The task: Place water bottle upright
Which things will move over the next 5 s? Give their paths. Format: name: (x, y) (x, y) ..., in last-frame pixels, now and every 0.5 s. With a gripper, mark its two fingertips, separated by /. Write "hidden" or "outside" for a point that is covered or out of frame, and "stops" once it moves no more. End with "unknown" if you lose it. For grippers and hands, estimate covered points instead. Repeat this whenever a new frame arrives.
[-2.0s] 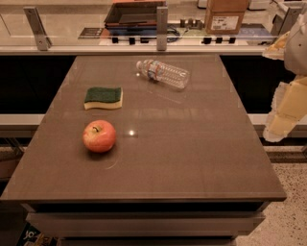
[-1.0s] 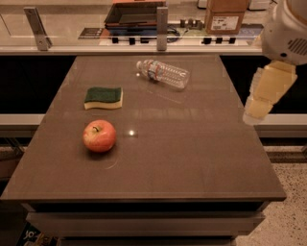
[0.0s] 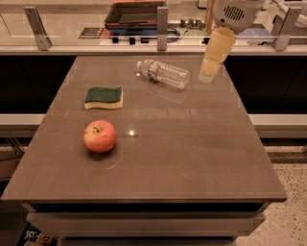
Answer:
robot gripper with yellow fingers: (205, 79)/(217, 23) (202, 70)/(215, 17) (192, 64)/(207, 16) (180, 62)/(197, 18) (167, 59)/(187, 20) (159, 64)/(180, 28) (152, 69)/(174, 37) (150, 72)/(172, 43) (150, 76)/(171, 49) (151, 80)/(171, 53) (150, 82)/(170, 55)

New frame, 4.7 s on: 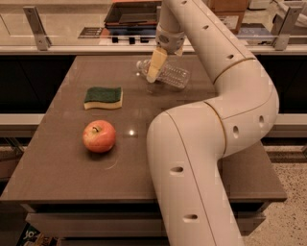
clear plastic water bottle: (165, 74) (165, 74) (165, 74) (165, 74) (164, 73) (164, 72) (164, 71) (166, 68) (172, 60) (176, 54) (173, 51)
robot gripper with yellow fingers: (151, 81)/(171, 54) (150, 83)/(170, 56) (149, 85)/(169, 59) (152, 83)/(165, 63) (153, 81)/(162, 65) (153, 80)/(161, 66) (153, 79)/(161, 66) (156, 75)/(164, 62) (161, 67)/(168, 54) (163, 60)/(170, 48) (160, 58)/(166, 46)

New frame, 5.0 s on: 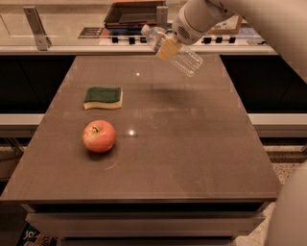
clear plastic water bottle: (173, 51) (171, 45) (168, 38) (164, 33) (163, 32) (165, 35) (165, 38) (163, 42) (160, 45) (157, 49) (157, 52)
robot gripper with yellow fingers: (160, 58)/(166, 46) (158, 52)/(164, 40) (155, 46)/(162, 34) (151, 40)/(158, 29) (151, 38)/(158, 28) (153, 39)/(159, 29) (153, 42)/(160, 31) (151, 45)/(158, 35) (148, 48)/(156, 38) (146, 51)/(154, 42) (146, 53)/(154, 44)

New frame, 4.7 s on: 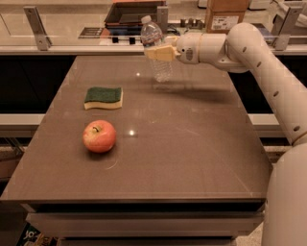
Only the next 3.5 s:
clear plastic water bottle: (156, 50) (157, 53) (157, 55) (157, 56) (157, 56) (157, 56) (156, 55) (149, 67)
robot gripper with yellow fingers: (145, 52)/(153, 43) (146, 54)/(154, 45) (146, 56)/(155, 47) (146, 57)/(155, 48) (146, 57)/(155, 48) (146, 56)/(155, 48) (144, 58)/(158, 47) (144, 63)/(164, 47)

